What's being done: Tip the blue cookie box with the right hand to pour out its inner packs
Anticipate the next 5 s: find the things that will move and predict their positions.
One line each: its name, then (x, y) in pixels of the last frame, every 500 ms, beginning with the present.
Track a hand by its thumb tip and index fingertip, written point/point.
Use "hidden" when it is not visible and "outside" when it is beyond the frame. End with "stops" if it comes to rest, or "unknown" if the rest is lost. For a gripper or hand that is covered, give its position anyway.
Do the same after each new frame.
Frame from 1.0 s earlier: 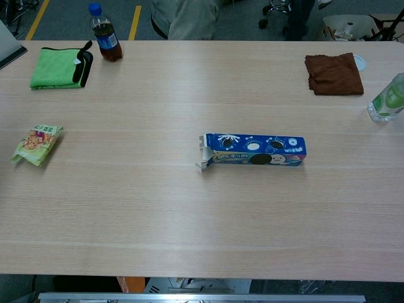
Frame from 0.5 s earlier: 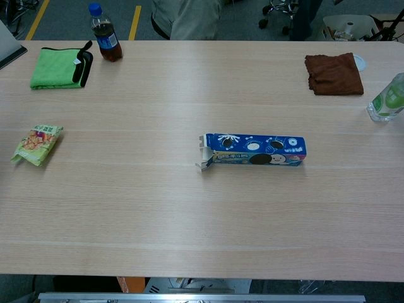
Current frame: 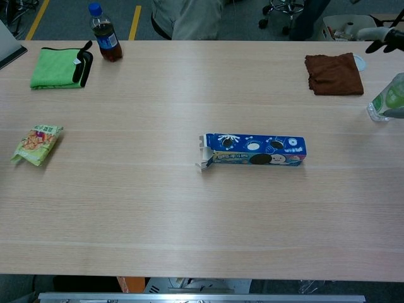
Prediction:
blue cookie box: (254, 150) (254, 150) (254, 150) (254, 150) (258, 138) (267, 105) (272, 89) (270, 89) (271, 84) (276, 84) (291, 121)
dark blue cookie pack: hidden hidden hidden hidden hidden hidden hidden (187, 149) (178, 152) (175, 150) (175, 150)
right robot hand: (384, 114)/(359, 35) (313, 156)/(274, 98) (292, 166)/(255, 120) (276, 166)/(250, 132) (273, 149)/(258, 124) (284, 113)/(263, 90) (294, 90)/(265, 72) (297, 82)/(264, 71) (300, 74)/(270, 62) (304, 78)/(278, 62) (300, 112)/(277, 82)

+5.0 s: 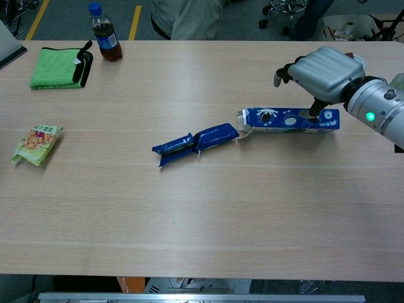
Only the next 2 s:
right robot hand: (299, 114)/(276, 85) (310, 97)/(283, 44) outside outside outside

